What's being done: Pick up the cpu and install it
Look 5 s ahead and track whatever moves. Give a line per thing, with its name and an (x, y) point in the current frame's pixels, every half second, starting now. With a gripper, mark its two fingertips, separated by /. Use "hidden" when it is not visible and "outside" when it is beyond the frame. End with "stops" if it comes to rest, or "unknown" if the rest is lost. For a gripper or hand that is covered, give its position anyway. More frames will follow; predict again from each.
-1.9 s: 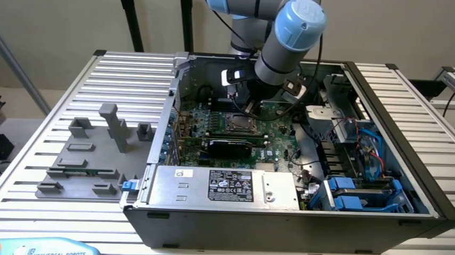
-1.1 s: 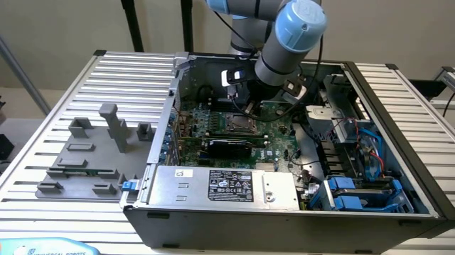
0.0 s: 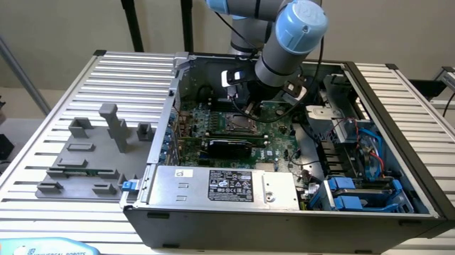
gripper: (246, 113)/(246, 113) (246, 111)/(246, 111) (246, 110)/(246, 110) (247, 111)/(247, 111) (246, 114)/(246, 114) (244, 117)/(245, 117) (242, 120)/(242, 120) (239, 121)/(239, 121) (235, 122)/(235, 122) (230, 122)/(230, 121) (228, 122)/(228, 122)

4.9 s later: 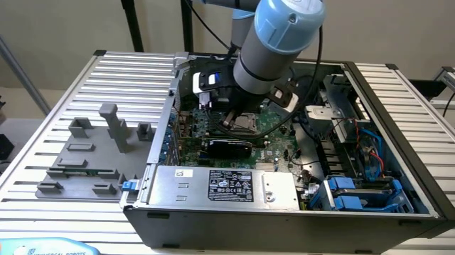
gripper: (229, 122)/(229, 122) (227, 123)/(227, 123) (226, 125)/(226, 124) (225, 127)/(225, 127) (224, 128)/(225, 128) stops

